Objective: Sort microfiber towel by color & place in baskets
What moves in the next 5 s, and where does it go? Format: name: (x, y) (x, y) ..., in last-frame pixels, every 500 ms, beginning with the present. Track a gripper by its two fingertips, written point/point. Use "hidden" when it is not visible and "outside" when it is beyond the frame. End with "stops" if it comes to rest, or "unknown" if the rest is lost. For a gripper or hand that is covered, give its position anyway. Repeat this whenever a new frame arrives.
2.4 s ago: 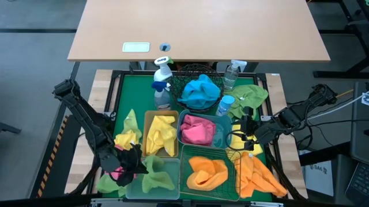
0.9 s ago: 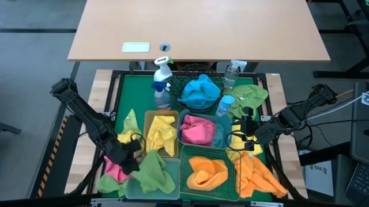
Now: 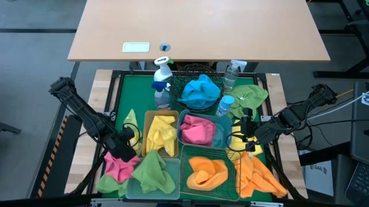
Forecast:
pink microfiber towel: (120, 165) (120, 165) (120, 165) (124, 163) (136, 156) (169, 132) (180, 131) (191, 130) (196, 130) stops
robot's left gripper: (129, 150)/(131, 153) (128, 152)/(130, 155) (128, 155)/(130, 157) (129, 160)/(129, 160) (143, 144)/(143, 144) (161, 115)/(161, 115) (184, 106)/(184, 106) (201, 121)/(201, 121) (194, 130)/(194, 130) (191, 126)/(192, 129) (189, 130)/(189, 134)
robot's right gripper: (231, 135)/(231, 127) (231, 135)/(231, 127) (231, 135)/(231, 127) (231, 135)/(231, 127) (231, 135)/(231, 126) (231, 135)/(231, 126) (231, 135)/(231, 127) (231, 135)/(231, 127) (231, 135)/(231, 127) (234, 139)/(233, 131) (242, 130)/(244, 122)

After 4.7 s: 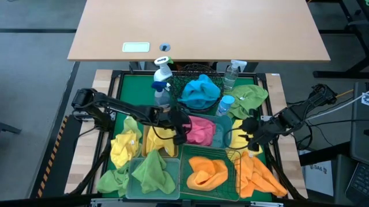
yellow microfiber towel: (243, 140) (243, 140) (243, 140) (243, 140) (243, 140) (243, 140) (244, 140) (241, 129) (238, 118) (229, 117) (218, 119)
robot's left gripper: (191, 124)/(192, 129) (188, 131)/(189, 136) (188, 131)/(189, 136) (188, 131)/(189, 136) (188, 131)/(189, 136) (188, 131)/(189, 136) (189, 133)/(189, 137) (190, 133)/(190, 137) (197, 122)/(198, 128) (202, 114)/(203, 120) (202, 109)/(203, 114)
robot's right gripper: (238, 136)/(238, 128) (242, 127)/(244, 120) (241, 123)/(243, 117) (239, 122)/(241, 116) (240, 124)/(242, 118) (240, 125)/(241, 122) (245, 127)/(245, 127) (245, 123)/(245, 122) (237, 111)/(237, 111) (221, 106)/(221, 106) (211, 106)/(211, 106)

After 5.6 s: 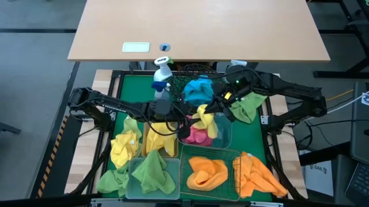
yellow microfiber towel: (205, 121) (208, 122) (203, 122) (181, 118) (164, 116) (163, 123) (161, 131) stops
robot's left gripper: (203, 110)/(204, 118) (205, 110)/(205, 120) (202, 116)/(202, 117) (179, 113)/(179, 113) (160, 109)/(160, 109) (156, 114)/(156, 115) (159, 125)/(159, 126) (158, 127)/(159, 129) (160, 130)/(161, 134) stops
robot's right gripper: (204, 112)/(204, 112) (200, 110)/(200, 110) (202, 115)/(201, 113) (207, 121)/(203, 116) (210, 123)/(206, 118) (215, 141)/(211, 135) (224, 155)/(220, 147) (231, 166)/(228, 157) (238, 165)/(238, 157) (245, 172)/(246, 165) (244, 173)/(245, 166)

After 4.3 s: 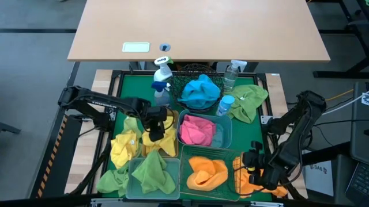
orange microfiber towel: (256, 177) (255, 177) (254, 177) (254, 177) (255, 176) (248, 162) (234, 155) (228, 162) (222, 168) (219, 172) (214, 171)
robot's left gripper: (158, 129)/(160, 133) (160, 128)/(162, 132) (161, 127)/(162, 131) (161, 126)/(162, 130) (161, 126)/(163, 130) (161, 126)/(163, 130) (161, 126)/(162, 130) (161, 126)/(162, 130) (147, 134)/(148, 138) (138, 140)/(139, 145) (127, 139)/(131, 144)
robot's right gripper: (242, 166)/(243, 159) (246, 176)/(246, 168) (242, 171)/(242, 165) (242, 168)/(242, 167) (242, 168)/(242, 168) (246, 156)/(246, 156) (246, 152)/(246, 151) (236, 165)/(236, 165) (222, 162)/(222, 162) (222, 166)/(222, 166) (222, 170)/(219, 162)

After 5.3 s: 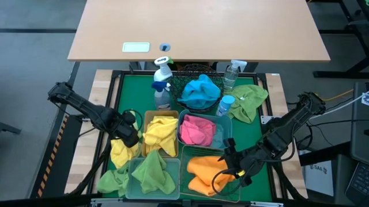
yellow microfiber towel: (124, 148) (124, 149) (124, 149) (124, 149) (132, 145) (152, 130) (167, 120) (165, 125) (164, 127) stops
robot's left gripper: (124, 132)/(129, 137) (116, 137)/(122, 141) (121, 140)/(126, 143) (127, 144)/(127, 144) (129, 137)/(129, 137) (147, 118)/(147, 118) (158, 103)/(158, 103) (161, 119)/(161, 119) (160, 131)/(160, 131) (154, 131)/(154, 132) (158, 132)/(159, 135)
robot's right gripper: (222, 172)/(218, 161) (223, 172)/(218, 160) (223, 172)/(218, 160) (224, 168)/(220, 156) (229, 154)/(227, 142) (235, 135)/(235, 123) stops

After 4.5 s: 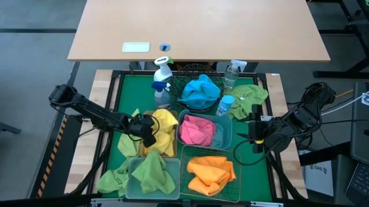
robot's left gripper: (154, 131)/(154, 132) (158, 132)/(159, 135) (163, 129)/(164, 133) (170, 118)/(172, 122) (166, 126)/(168, 130) (162, 133)/(164, 136) (163, 127)/(164, 131) stops
robot's right gripper: (237, 133)/(237, 121) (237, 133)/(237, 122) (237, 134)/(237, 122) (237, 134)/(237, 122) (237, 134)/(237, 122) (238, 129)/(238, 118) (247, 105)/(250, 95) (247, 99)/(252, 92) (243, 95)/(250, 91) (243, 99)/(251, 95) (243, 104)/(250, 100)

